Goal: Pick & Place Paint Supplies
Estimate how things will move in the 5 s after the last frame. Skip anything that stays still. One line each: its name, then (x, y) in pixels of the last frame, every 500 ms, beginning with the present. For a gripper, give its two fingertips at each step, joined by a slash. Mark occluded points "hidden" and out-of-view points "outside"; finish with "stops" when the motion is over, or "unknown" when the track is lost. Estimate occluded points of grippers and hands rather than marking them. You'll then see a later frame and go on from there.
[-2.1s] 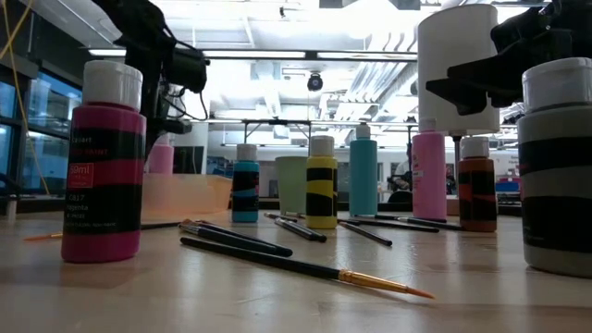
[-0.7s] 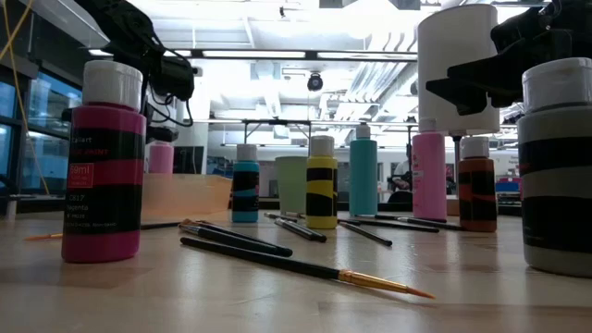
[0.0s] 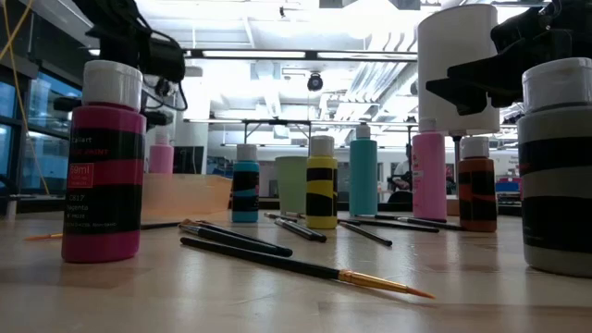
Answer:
blue paint bottle with black stripes: (245, 183) (245, 183) (245, 183) (245, 183) (245, 183) (246, 183) (242, 170) (233, 137) (196, 152) (159, 166) hidden
robot's left gripper: (102, 153)/(131, 158) (174, 132)/(193, 120) (231, 104)/(237, 88) (243, 146)/(243, 136) (258, 156)/(254, 147) (252, 164)/(250, 160) (253, 163)/(253, 160) (231, 123)/(239, 121) (196, 132)/(206, 131) (151, 145)/(163, 147) (134, 159)/(147, 161)

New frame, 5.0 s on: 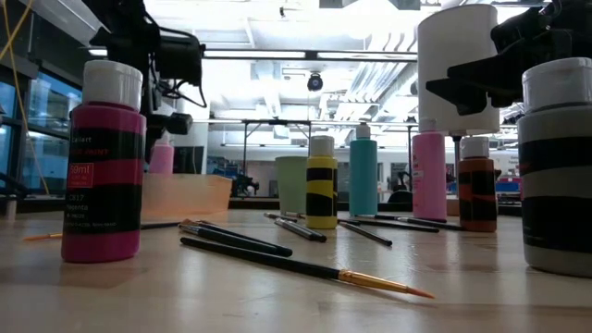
robot's left gripper: (134, 159)/(147, 161) (132, 163)/(145, 164) (128, 163)/(146, 165) (142, 143)/(159, 145) (190, 109)/(212, 95) (176, 91)/(187, 70) (148, 104)/(141, 74) (168, 82)/(143, 34) (158, 86)/(96, 21) (163, 104)/(81, 65) (168, 123)/(69, 85)

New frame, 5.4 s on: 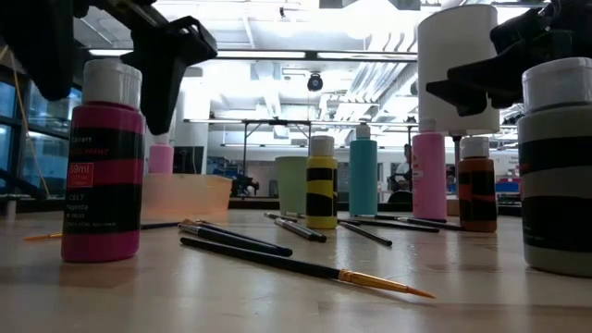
magenta paint bottle with black stripes: (105, 163) (109, 163) (144, 142) (174, 134) (204, 126) (196, 150) (174, 172) (155, 181) (149, 184) stops
robot's left gripper: (163, 129)/(70, 94) (149, 122)/(101, 101) (169, 101)/(151, 85) (213, 62)/(212, 52) (218, 94)/(222, 92) (194, 134)/(202, 135) (171, 158)/(180, 160) (147, 165)/(158, 166) (144, 170)/(157, 171) (142, 170)/(155, 171) (136, 155)/(164, 156)

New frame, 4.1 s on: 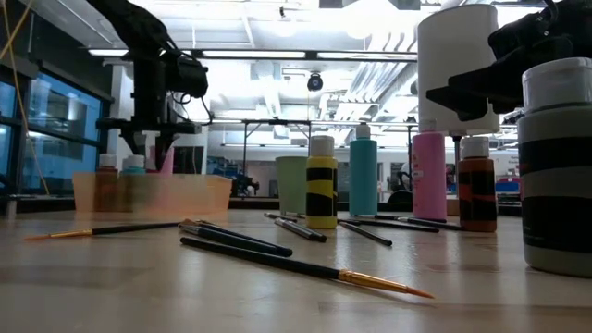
robot's left gripper: (142, 170)/(155, 171) (139, 168)/(155, 170) (145, 147)/(174, 147) (237, 98)/(245, 89) (277, 102)/(262, 88) (305, 121)/(299, 105) (321, 133)/(322, 121) (332, 136)/(322, 126) (329, 159)/(320, 154) (326, 159)/(322, 157) (319, 157)/(316, 155)

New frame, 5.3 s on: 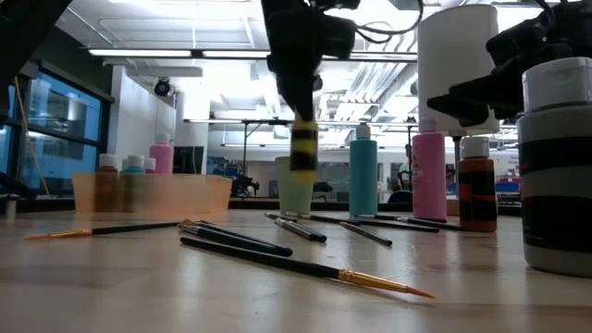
yellow paint bottle with black stripes: (304, 143) (243, 117) (200, 142) (176, 168) (163, 180) (158, 185) stops
robot's left gripper: (305, 123)/(307, 118) (242, 106)/(248, 105) (197, 130)/(204, 129) (173, 157)/(182, 157) (159, 163)/(169, 164) (156, 170)/(167, 171) (148, 168)/(173, 170) (185, 135)/(206, 132) (243, 117)/(254, 107) (235, 76)/(242, 56) (232, 49)/(242, 18)

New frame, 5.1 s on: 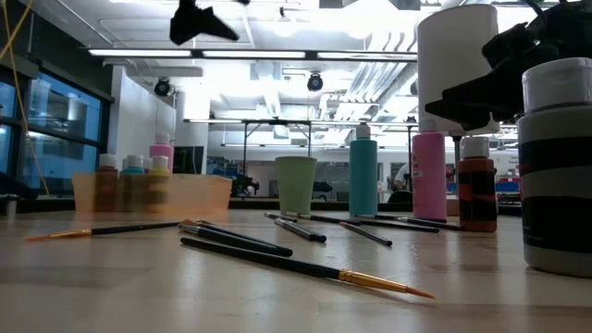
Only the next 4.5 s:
orange paint bottle with black stripes: (476, 185) (476, 185) (476, 185) (476, 185) (476, 185) (476, 185) (476, 185) (445, 153) (394, 99) (342, 45)
robot's left gripper: (239, 39)/(249, 6) (251, 25)/outside (250, 26)/outside (250, 26)/outside (250, 26)/outside (250, 26)/outside (251, 26)/outside (251, 26)/outside (262, 9)/outside outside
robot's right gripper: (440, 96)/(425, 109) (483, 55)/(451, 98) (475, 46)/(456, 98) (486, 74)/(475, 110) (520, 148)/(507, 163) (523, 179)/(496, 183) (481, 197)/(461, 192) (473, 207)/(465, 205) (407, 107)/(400, 111) (329, 40)/(327, 50)

